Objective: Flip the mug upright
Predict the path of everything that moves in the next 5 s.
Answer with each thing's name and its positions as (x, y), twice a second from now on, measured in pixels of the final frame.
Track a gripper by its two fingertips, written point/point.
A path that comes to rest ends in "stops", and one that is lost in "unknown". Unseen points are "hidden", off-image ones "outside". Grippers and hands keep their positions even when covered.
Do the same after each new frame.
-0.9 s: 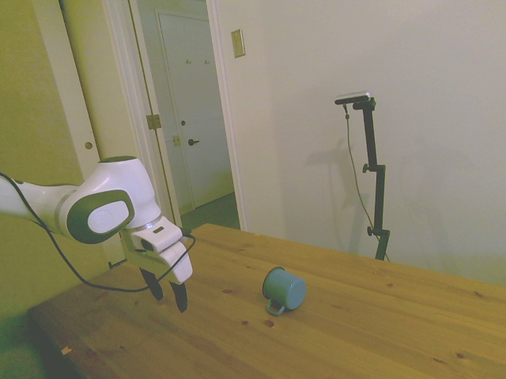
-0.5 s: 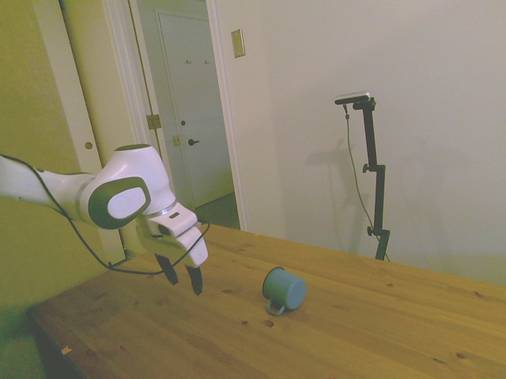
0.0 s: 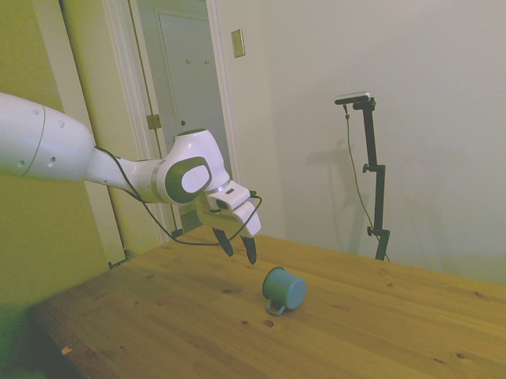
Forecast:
blue enamel mug: (284, 290) (284, 290) (284, 290) (284, 290) (285, 291) (287, 292) (289, 294) (287, 287) (283, 274) (274, 265) (260, 259)
gripper: (249, 265)/(228, 257) (273, 263)/(254, 259) (273, 263)/(259, 265) (279, 265)/(269, 271) (287, 268)/(279, 277) (291, 271)/(283, 281) (292, 274)/(285, 282) (294, 280)/(290, 285) (293, 280)/(292, 280) (281, 244)/(281, 244) (272, 258)/(272, 258)

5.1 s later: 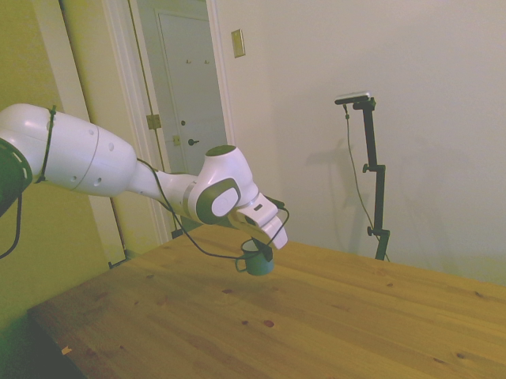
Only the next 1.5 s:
blue enamel mug: (257, 258) (260, 268) stops
gripper: (268, 259)/(268, 259) (273, 270)/(273, 270) (273, 271)/(273, 271) (270, 252)/(262, 248)

